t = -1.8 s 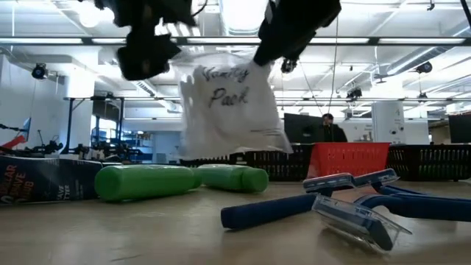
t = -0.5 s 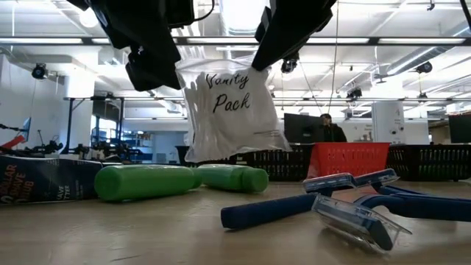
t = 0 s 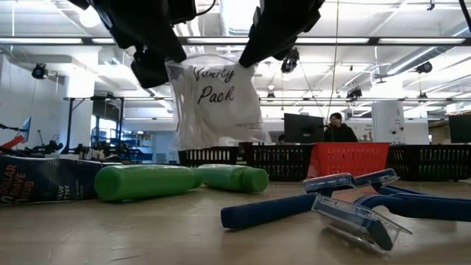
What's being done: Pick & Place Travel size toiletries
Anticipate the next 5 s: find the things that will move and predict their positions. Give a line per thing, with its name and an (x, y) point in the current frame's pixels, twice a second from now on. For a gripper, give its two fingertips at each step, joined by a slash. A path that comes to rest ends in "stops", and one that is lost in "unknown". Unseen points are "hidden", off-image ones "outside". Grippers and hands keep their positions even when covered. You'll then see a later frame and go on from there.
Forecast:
clear Vanity Pack bag: (217, 103) (215, 105) (216, 105) (215, 104) (211, 112) (210, 116) (211, 117) (211, 126) (211, 138) (212, 150) (212, 150)
robot's left gripper: (188, 84)/(184, 61) (190, 82)/(185, 60) (190, 82)/(186, 71) (189, 79)/(188, 75) (186, 80)/(186, 80) (190, 87)/(190, 87) (196, 90)/(196, 90) (196, 115)/(196, 115) (201, 133)/(201, 133) (194, 136)/(195, 137) (189, 125)/(191, 125)
robot's right gripper: (245, 65)/(245, 65) (242, 67)/(242, 67) (242, 65)/(242, 65) (242, 64)/(242, 64) (248, 55)/(248, 56) (292, 32)/(292, 44) (336, 34)/(337, 46) (349, 56)/(350, 64) stops

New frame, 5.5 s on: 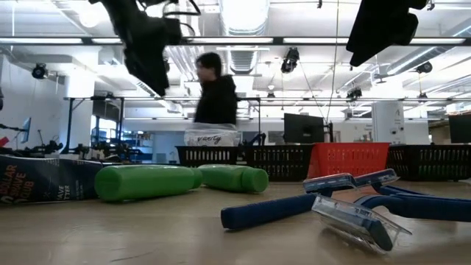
robot's left gripper: (162, 93)/(165, 87) (109, 107)/(108, 95) (50, 120)/(41, 105) (75, 123)/(82, 108) (79, 123)/(91, 107) (82, 123)/(93, 106) (66, 127)/(61, 113) (58, 136)/(71, 110) (87, 113)/(104, 80) (31, 108)/(66, 70) (63, 107)/(77, 66)
robot's right gripper: (350, 53)/(353, 66) (350, 63)/(354, 76) (346, 81)/(350, 91) (319, 66)/(324, 72) (283, 61)/(291, 67) (296, 65)/(302, 73) (304, 62)/(313, 74) (290, 69)/(303, 86) (288, 55)/(298, 76) (308, 37)/(311, 67) (292, 46)/(301, 77)

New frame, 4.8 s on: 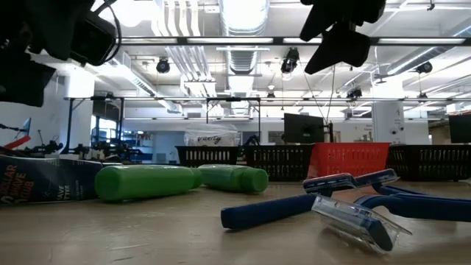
robot's left gripper: (37, 103)/(63, 59) (55, 127)/(59, 92) (52, 144)/(68, 112) (40, 113)/(45, 60) (25, 140)/(31, 92) (32, 140)/(39, 93) (34, 140)/(41, 93) (33, 140)/(41, 93) (32, 139)/(39, 93) (32, 139)/(39, 93) (35, 139)/(43, 93)
robot's right gripper: (303, 42)/(308, 72) (286, 62)/(299, 90) (278, 73)/(293, 101) (296, 60)/(306, 98) (307, 57)/(311, 94) (300, 64)/(305, 94) (281, 61)/(291, 93) (278, 58)/(289, 94) (279, 56)/(291, 95) (281, 56)/(293, 93) (287, 54)/(296, 89)

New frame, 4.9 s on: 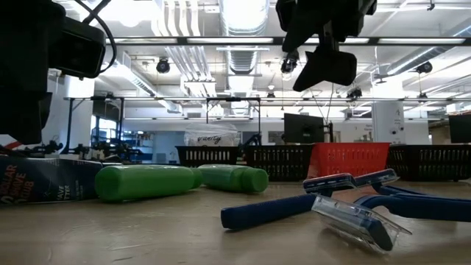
dark toiletry tube: hidden hidden hidden hidden hidden hidden hidden hidden (65, 97) (150, 75) (243, 80)
navy Dollar Shave Club tube: (50, 180) (50, 180) (50, 180) (50, 180) (50, 180) (52, 180) (54, 181) (64, 184) (69, 185) stops
green bottle: (146, 183) (146, 183) (146, 183) (146, 183) (146, 183) (146, 183) (146, 183) (148, 183) (152, 184) (157, 184) (158, 184)
robot's left gripper: (35, 139)/(42, 93) (62, 136)/(79, 92) (86, 146)/(102, 116) outside outside outside outside (6, 197)/outside (31, 140)/(22, 136) (164, 75)/(169, 62) (246, 78)/(252, 67)
robot's right gripper: (287, 53)/(297, 89) (286, 56)/(297, 88) (284, 69)/(294, 94) (297, 67)/(306, 99) (302, 84)/(311, 113) (306, 91)/(316, 121) (306, 90)/(316, 122) (307, 93)/(316, 120) (307, 55)/(311, 86) outside/(295, 5) outside/(298, 10)

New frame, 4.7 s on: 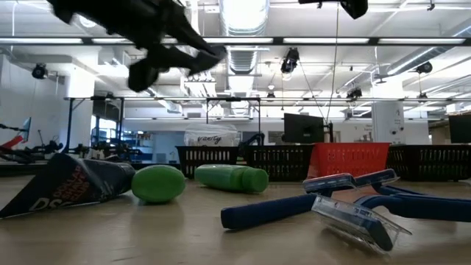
dark toiletry tube: (206, 60) (267, 93) (282, 126) (282, 139) hidden hidden hidden hidden hidden hidden hidden
navy Dollar Shave Club tube: (70, 185) (70, 185) (70, 185) (70, 185) (70, 185) (70, 185) (69, 185) (61, 184) (99, 150) (205, 68) (251, 97)
robot's left gripper: (207, 66)/(212, 54) (267, 93)/(275, 83) (272, 124)/(281, 117) (266, 129)/(286, 112) (237, 108)/(259, 93) (154, 122)/(181, 109) (75, 154)/(110, 138) (71, 200)/(108, 185) (92, 193)/(105, 188) (202, 72)/(208, 64) (253, 105)/(258, 100)
robot's right gripper: outside/(298, 2) outside/(300, 10) outside/(302, 12) outside/(304, 16) outside/(307, 21) (300, 27)/(314, 50) (301, 54)/(315, 80) (298, 48)/(313, 77) (293, 38)/(311, 73) outside/(306, 22) outside/(315, 0)

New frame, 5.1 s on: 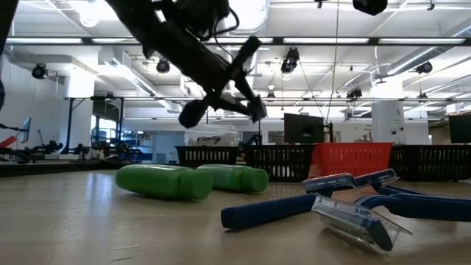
navy Dollar Shave Club tube: (257, 109) (271, 135) hidden hidden hidden hidden hidden hidden hidden hidden hidden
robot's left gripper: (255, 113)/(260, 108) (256, 127)/(266, 116) (256, 122)/(270, 107) (259, 119)/(276, 95) (180, 141)/(202, 122) (180, 101)/(205, 69) (162, 99)/(188, 64) (133, 129)/(157, 103) (96, 151)/(114, 133) (80, 146)/(91, 134) (77, 121)/(80, 111)
robot's right gripper: outside/(315, 0) outside/(315, 2) outside/(316, 5) outside/(323, 21) (332, 1)/(344, 36) outside/(385, 30) (397, 22)/(413, 76) (409, 83)/(447, 126) (408, 138)/(451, 157) (380, 174)/(427, 179) (389, 200)/(434, 197)

